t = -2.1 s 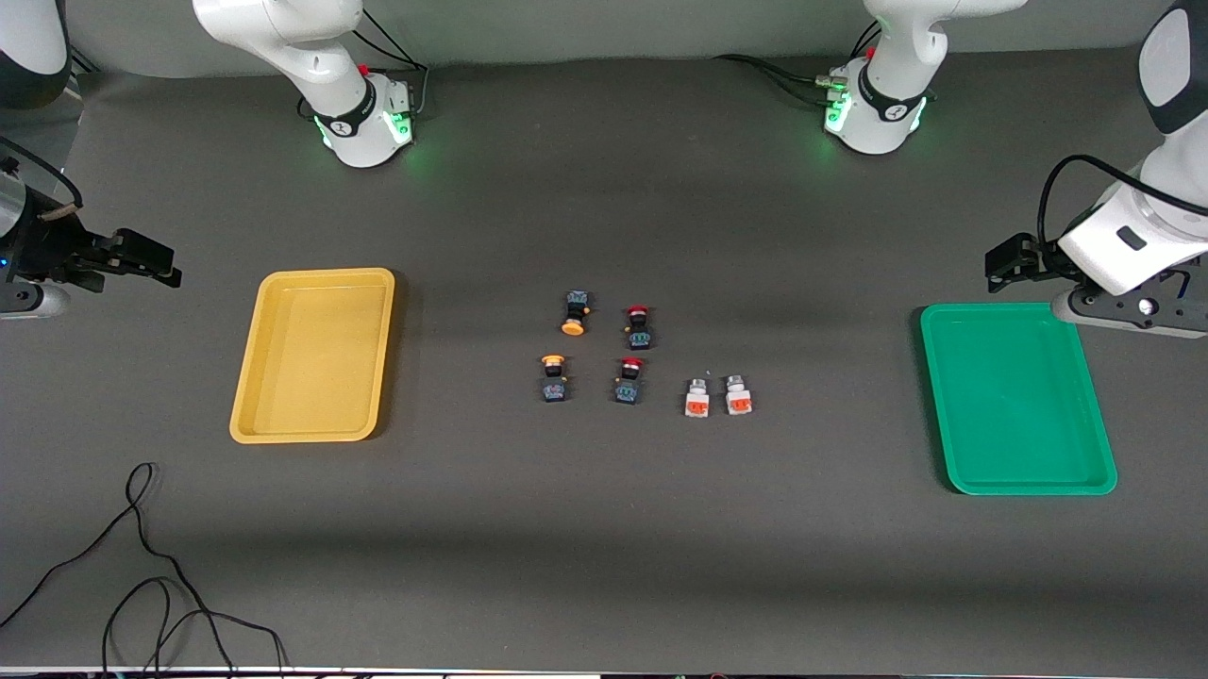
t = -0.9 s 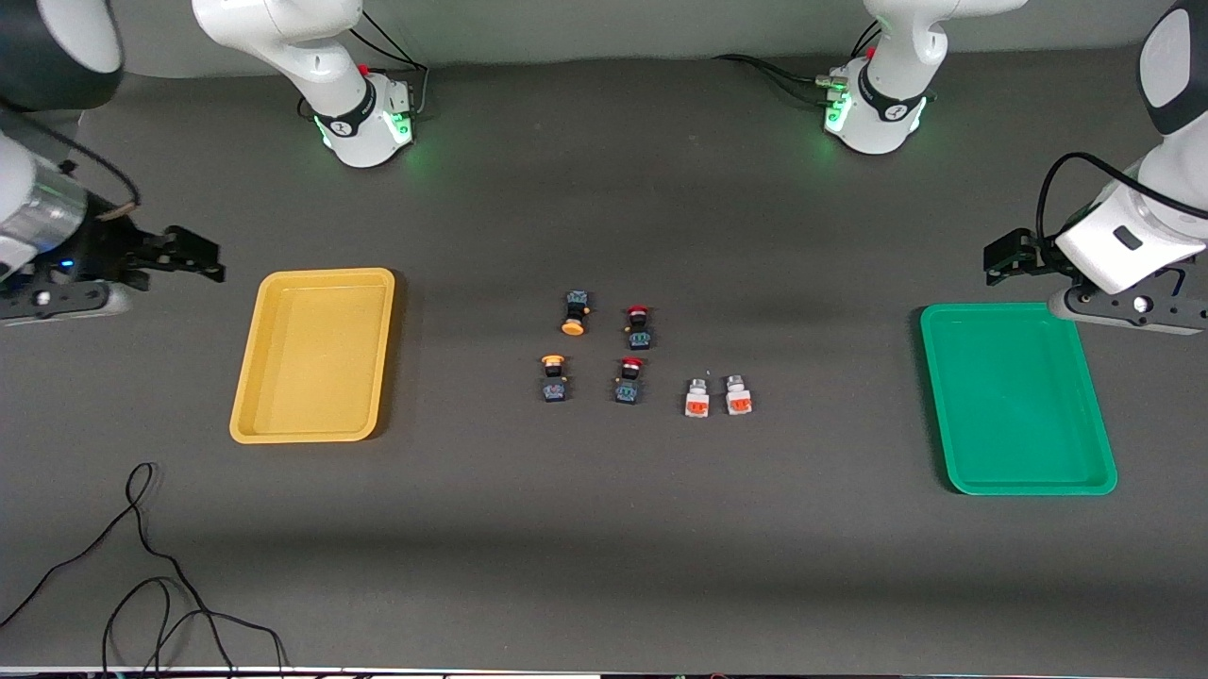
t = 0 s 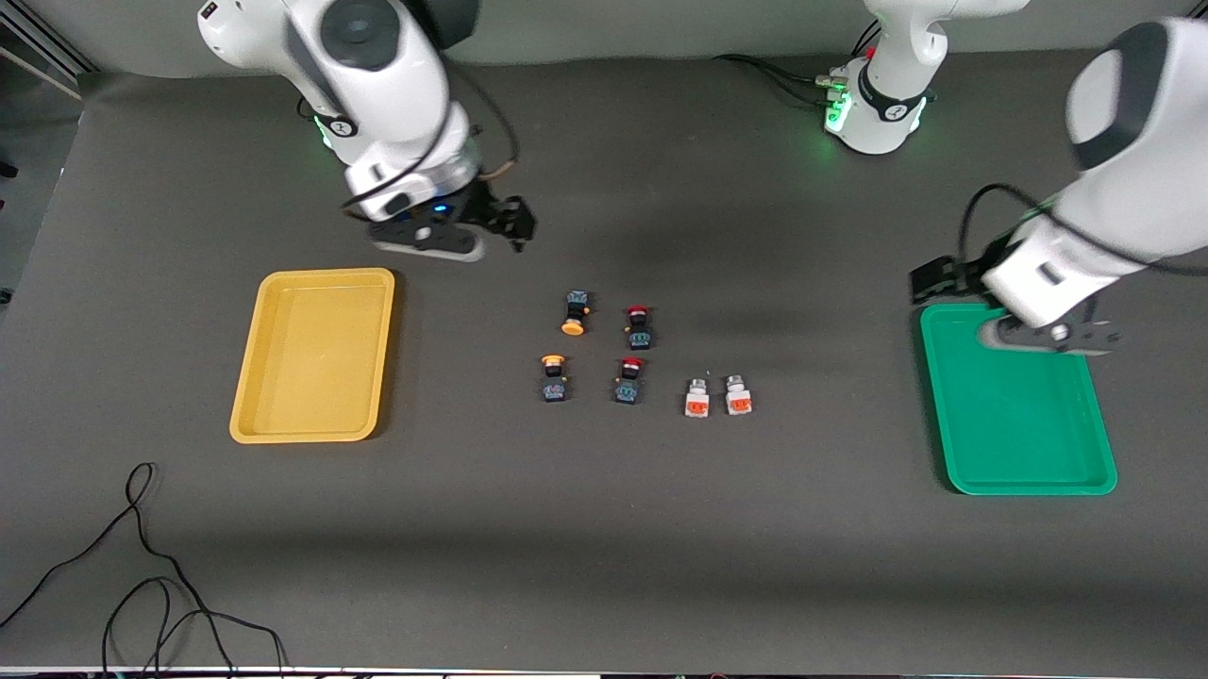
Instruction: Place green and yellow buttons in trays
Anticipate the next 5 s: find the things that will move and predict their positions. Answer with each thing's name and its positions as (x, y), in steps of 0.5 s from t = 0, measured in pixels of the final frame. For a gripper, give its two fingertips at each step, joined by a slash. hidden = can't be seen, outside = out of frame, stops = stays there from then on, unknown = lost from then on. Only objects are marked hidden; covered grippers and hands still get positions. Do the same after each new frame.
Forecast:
yellow-capped black button: (576, 313) (576, 313) (576, 313) (576, 313) (576, 313) (576, 313) hidden (557, 281) (413, 309) (201, 330) (204, 349)
white and orange button: (738, 394) (738, 394) (738, 394) (738, 394) (738, 394) (738, 392) (813, 346) (980, 324) (1117, 329) (1075, 363) (1042, 385)
robot's left gripper: (916, 299)/(985, 303) (798, 346)/(859, 341) (754, 383)/(807, 372) (718, 404)/(765, 394) (719, 409)/(756, 400) (735, 404)/(757, 400) (797, 362)/(824, 355) (951, 341)/(983, 335) (1101, 348)/(1133, 347) (1056, 379)/(1083, 378) (1031, 398)/(1055, 398)
robot's right gripper: (456, 238)/(517, 247) (521, 230)/(578, 242) (540, 284)/(591, 298) (543, 304)/(590, 317) (547, 317)/(590, 328) (563, 320)/(581, 325) (563, 310)/(580, 314) (558, 290)/(577, 295) (400, 309)/(422, 311) (177, 338)/(198, 334) (199, 356)/(217, 353)

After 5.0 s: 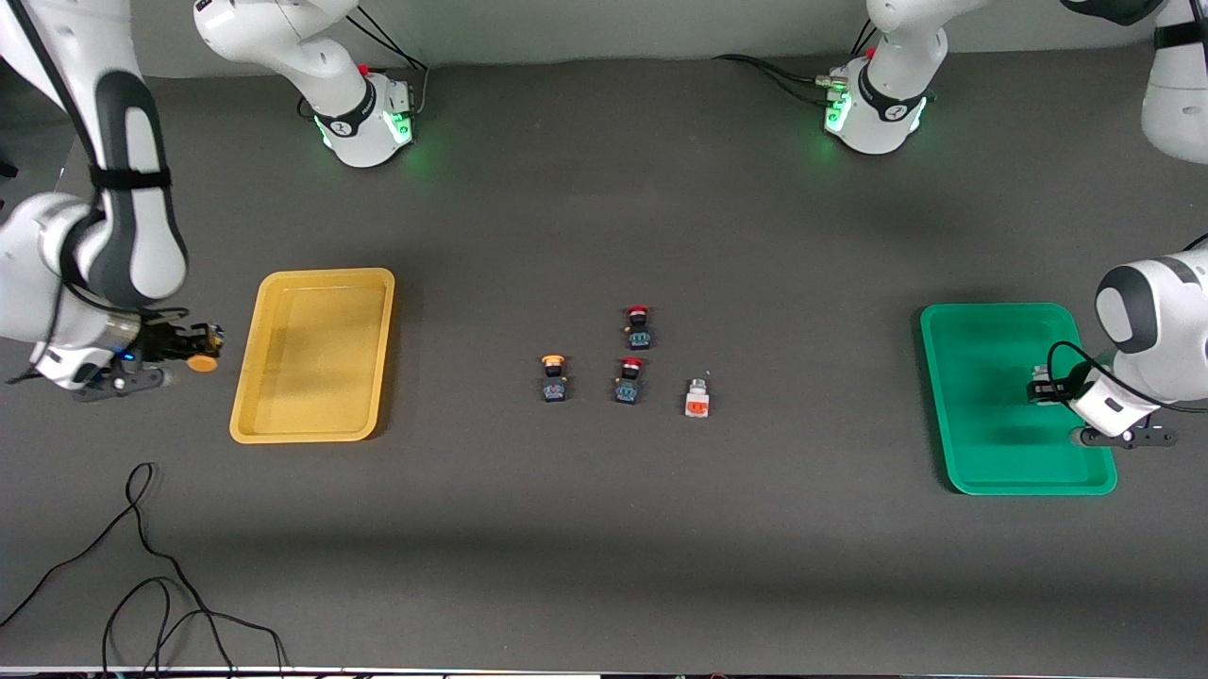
yellow-capped black button: (204, 349) (250, 360) (268, 365) stops
yellow-capped black button: (553, 377) (553, 377) (553, 377) (553, 377) (553, 377) (553, 377) (553, 377) (553, 377) (553, 377) (533, 372) (428, 368)
robot's left gripper: (1031, 398)/(1055, 398) (1025, 399)/(1065, 397) (1050, 358)/(1110, 357) (1030, 308)/(1099, 304) (858, 333)/(921, 318) (738, 375)/(794, 359) (694, 402)/(743, 388) (687, 396)/(737, 396) (675, 405)/(724, 408) (679, 406)/(708, 408) (699, 406)/(722, 407)
robot's right gripper: (198, 356)/(216, 353) (248, 369)/(264, 366) (242, 376)/(275, 370) (201, 392)/(250, 380) (241, 392)/(298, 382) (439, 346)/(497, 351) (517, 357)/(567, 365) (526, 371)/(574, 378) (538, 377)/(563, 380) (533, 372)/(554, 376) (441, 360)/(466, 360)

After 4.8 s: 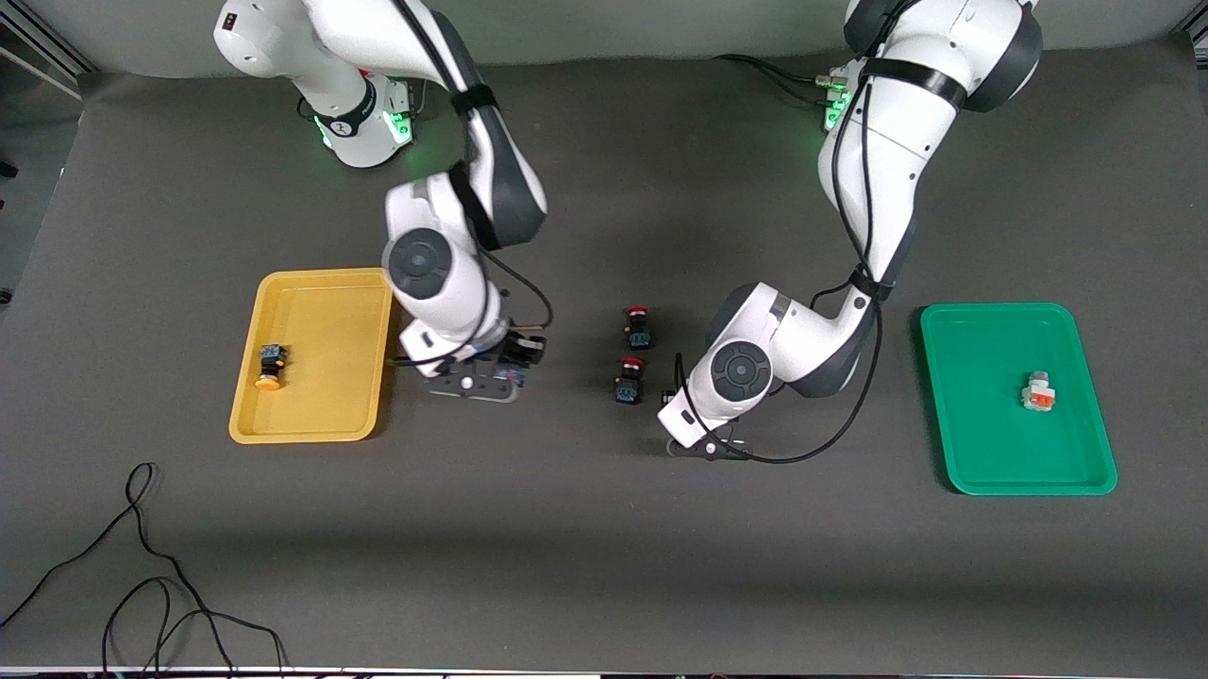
yellow-capped black button: (510, 366) (328, 370) (329, 368) (335, 368) stops
white and orange button: hidden (768, 375) (901, 365) (1012, 362) (998, 384) (973, 392) stops
robot's left gripper: (683, 408)/(705, 409) (753, 392)/(779, 390) (914, 373)/(943, 367) (999, 376)/(1028, 373) (991, 403)/(1016, 400) (953, 403)/(975, 402) (962, 402)/(984, 401) (961, 401)/(992, 399) (960, 398)/(1011, 396) (1005, 335)/(1068, 332) (1057, 268)/(1137, 263)
robot's right gripper: (502, 360)/(525, 363) (324, 367)/(349, 365) (288, 360)/(309, 357) (322, 365)/(343, 363) (305, 376)/(352, 371) (270, 358)/(326, 352) (197, 330)/(263, 323) (157, 324)/(225, 319) (150, 306)/(214, 301) (116, 291)/(183, 287) (102, 288)/(171, 285)

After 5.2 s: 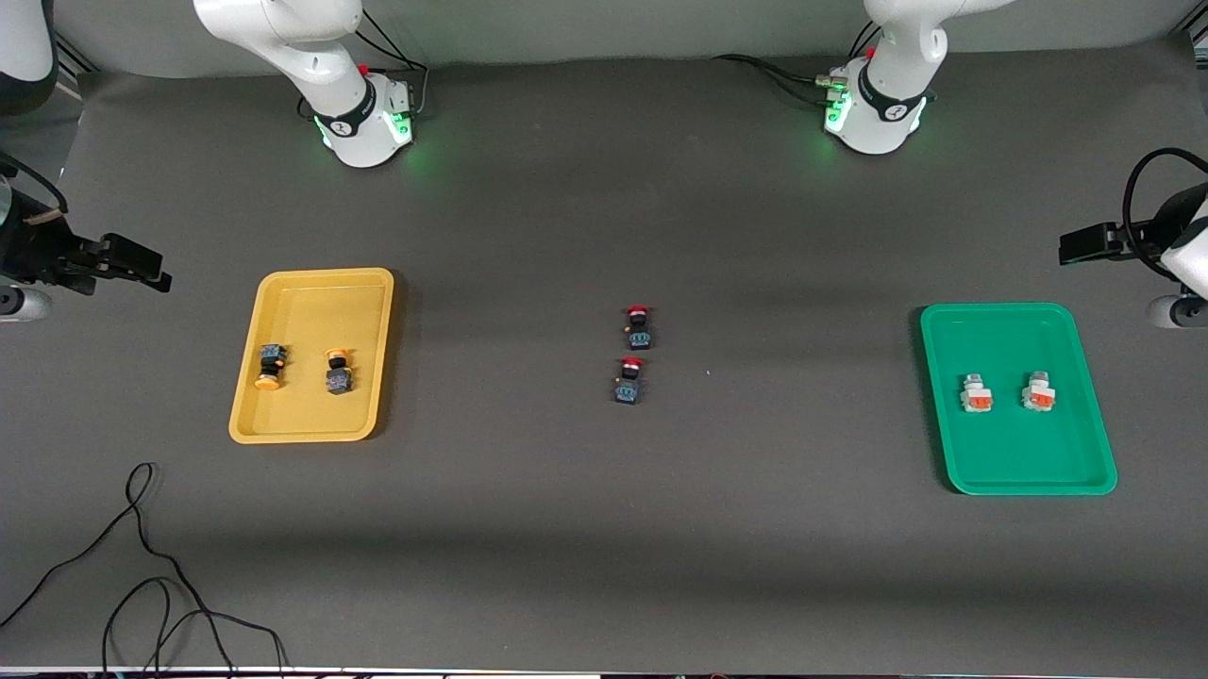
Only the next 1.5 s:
robot's left gripper: (1064, 257)/(1149, 254) (1042, 263)/(1122, 263) (1026, 264)/(1106, 266) (1015, 290)/(1098, 298)

